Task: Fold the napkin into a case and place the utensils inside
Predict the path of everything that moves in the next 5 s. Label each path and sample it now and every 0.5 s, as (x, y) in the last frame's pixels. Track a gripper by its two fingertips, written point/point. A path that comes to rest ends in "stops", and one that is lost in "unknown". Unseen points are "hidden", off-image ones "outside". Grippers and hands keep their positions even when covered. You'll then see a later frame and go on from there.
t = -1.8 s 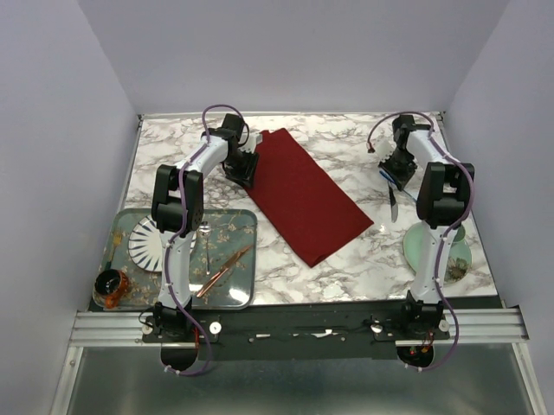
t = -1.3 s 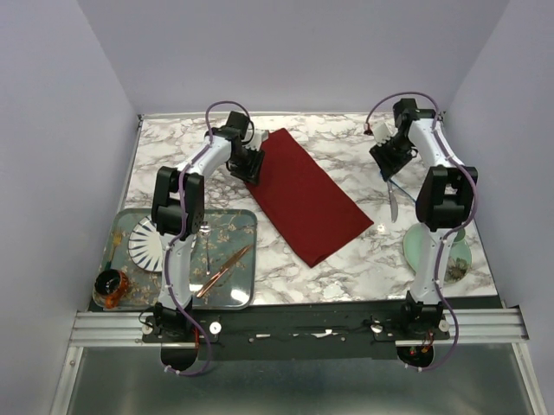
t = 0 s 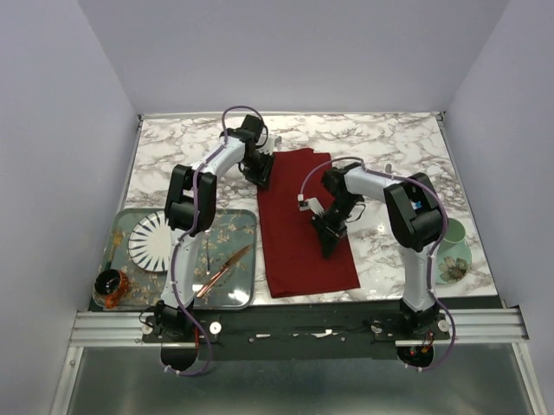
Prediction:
dark red napkin: (304, 225) (317, 228) (320, 227) (322, 220) (326, 206) (326, 205) (327, 199) (304, 203) (293, 207) (293, 209) (307, 215)
blue fork: hidden (403, 190) (403, 190) (403, 190) (403, 190) (403, 190) (403, 190) (398, 204) (396, 211) (396, 213) (403, 217)
robot's left gripper: (264, 187)/(268, 188) (287, 180)/(295, 184) (288, 222)/(293, 226) (288, 235)/(291, 237) (275, 212)/(282, 226) (278, 233)/(278, 251) (283, 224)/(283, 224) (241, 214)/(241, 214) (225, 194)/(225, 208) (251, 221)/(257, 239) (272, 224)/(278, 239)
robot's right gripper: (324, 256)/(326, 255) (345, 192)/(348, 192) (340, 185)/(344, 185) (345, 196)/(347, 195) (354, 194)/(356, 193) (358, 195)/(360, 194) (360, 197)/(362, 195) (345, 223)/(347, 222) (334, 216)/(338, 214) (344, 205)/(347, 203) (368, 227)/(371, 225)

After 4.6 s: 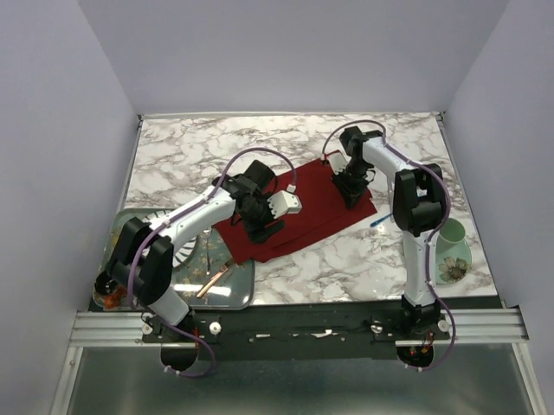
dark red napkin: (296, 209) (311, 217) (313, 218) (312, 218) (319, 204) (307, 217) stops
blue fork: (396, 213) (405, 218) stops
robot's left gripper: (259, 225)/(265, 242) (277, 219)/(282, 233) (270, 210)/(278, 235) (268, 238)/(273, 265) (266, 213)/(266, 213) (250, 228)/(249, 244) (225, 233)/(230, 248) (226, 234)/(232, 247) (226, 232)/(233, 245) (225, 233)/(232, 246) (224, 237)/(229, 249)
robot's right gripper: (350, 208)/(352, 206) (368, 226)/(372, 224) (367, 215)/(372, 211) (367, 216)/(371, 212) (370, 214)/(373, 212) (370, 221)/(373, 219) (374, 219)/(378, 215) (379, 228)/(386, 219) (380, 232)/(387, 228) stops

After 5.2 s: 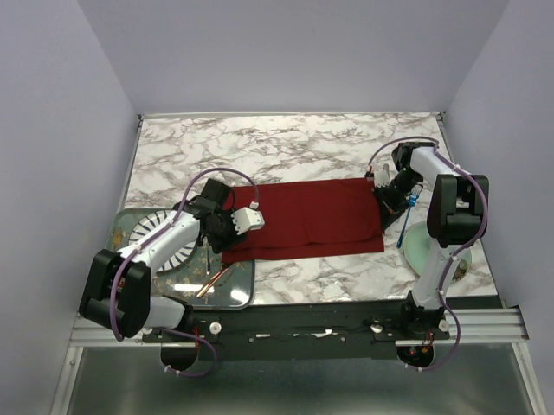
robot's left gripper: (226, 236)/(229, 249) (232, 240)/(235, 252) (233, 246)/(233, 246) (231, 237)/(231, 237) (226, 246)/(226, 246) (227, 250)/(227, 250) (228, 248)/(228, 248) (226, 254)/(228, 263) (229, 231)/(236, 239) (214, 227)/(226, 227) (215, 235)/(227, 234)
robot's right gripper: (383, 229)/(383, 229) (383, 228)/(383, 228) (383, 228)/(383, 228) (386, 221)/(386, 221) (383, 237)/(383, 237) (383, 237)/(383, 237) (386, 236)/(386, 236) (382, 236)/(391, 234) (375, 216)/(384, 213) (370, 219)/(377, 217) (369, 220)/(376, 218)

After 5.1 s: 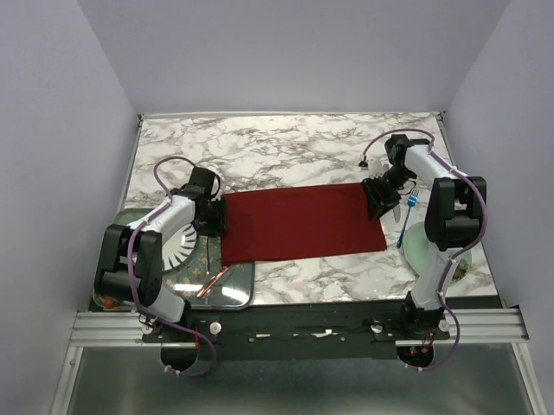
dark red napkin: (302, 223) (303, 222) (303, 221) (310, 221) (329, 220) stops
robot's left gripper: (216, 234)/(228, 233) (225, 228)/(229, 228) (227, 223)/(227, 223) (250, 211)/(250, 211) (320, 208)/(320, 208) (307, 190)/(323, 192) (267, 197)/(280, 202) (297, 217)/(311, 220) (298, 223)/(312, 223) (316, 227)/(318, 227) (317, 228)/(325, 238)
robot's right gripper: (369, 219)/(376, 218) (370, 219)/(377, 217) (369, 219)/(376, 217) (368, 218)/(374, 217) (358, 212)/(370, 212) (360, 207)/(370, 210) (340, 209)/(348, 212) (336, 209)/(346, 213) (336, 211)/(343, 215) stops

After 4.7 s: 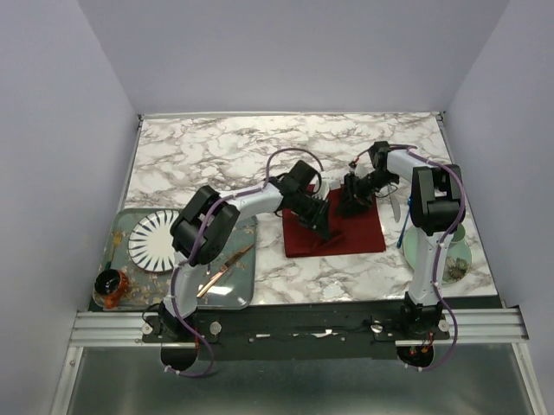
robot's left gripper: (327, 236)/(329, 237) (297, 216)/(306, 225) (274, 210)/(284, 216) (296, 197)/(305, 207) (320, 164)/(333, 172) (326, 180)/(340, 186) (325, 188)/(337, 193) (329, 199)/(341, 204) (331, 204)/(337, 207) (336, 199)/(336, 199) (332, 194)/(340, 197)
robot's right gripper: (335, 213)/(342, 217) (336, 213)/(342, 217) (338, 217)/(340, 218) (338, 220)/(340, 221) (341, 222)/(343, 223) (344, 236)/(346, 237) stops

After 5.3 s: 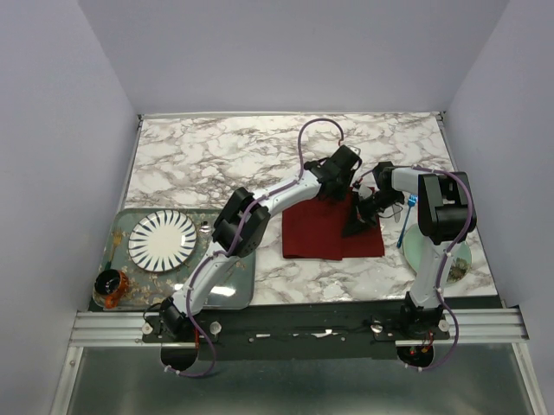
dark red napkin: (332, 223) (332, 223) (332, 222) (332, 222) (332, 222) (332, 222) (334, 222) (336, 222) (338, 221) (340, 221) (344, 220)
robot's left gripper: (331, 192)/(341, 196) (333, 194)/(336, 195) (337, 185)/(338, 185) (328, 182)/(340, 187) (304, 164)/(318, 167) (285, 180)/(299, 183) (280, 182)/(294, 185) (278, 184)/(291, 187) (277, 188)/(290, 190) (276, 192)/(289, 195) (277, 193)/(290, 196)
robot's right gripper: (343, 235)/(343, 235) (343, 235)/(343, 235) (342, 235)/(342, 235) (343, 234)/(344, 235) (338, 211)/(345, 215) (337, 217)/(343, 219) (338, 219)/(338, 219) (344, 211)/(344, 211) (367, 213)/(367, 213) (376, 213)/(376, 213) (378, 213)/(378, 213)

